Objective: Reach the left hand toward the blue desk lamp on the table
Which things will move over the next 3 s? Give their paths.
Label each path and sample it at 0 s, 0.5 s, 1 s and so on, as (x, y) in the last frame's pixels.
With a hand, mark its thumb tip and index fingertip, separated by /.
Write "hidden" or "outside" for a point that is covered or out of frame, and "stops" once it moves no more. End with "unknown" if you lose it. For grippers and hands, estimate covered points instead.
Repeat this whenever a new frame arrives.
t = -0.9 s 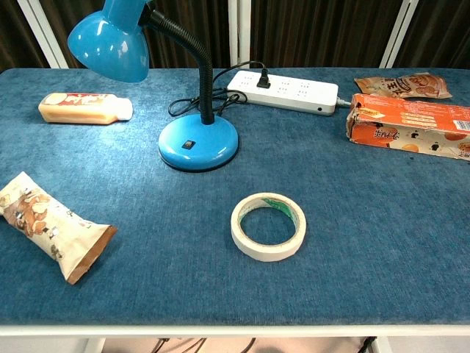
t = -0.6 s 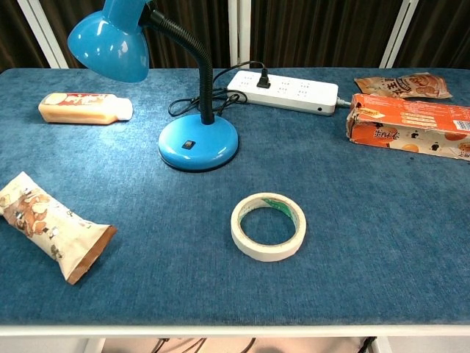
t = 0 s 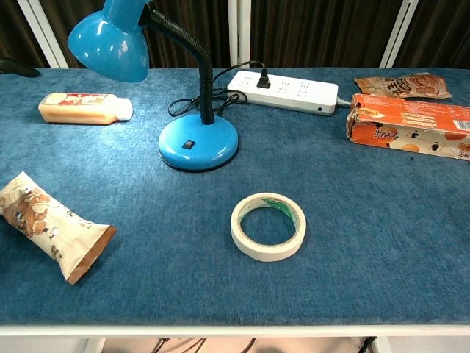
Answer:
silver and black five-fingered robot hand: (0, 136)/(39, 74) (117, 170)/(143, 124) (150, 169)/(171, 128) (161, 172)/(181, 133) (167, 176)/(186, 138) (170, 178)/(189, 141) (170, 179)/(190, 143)

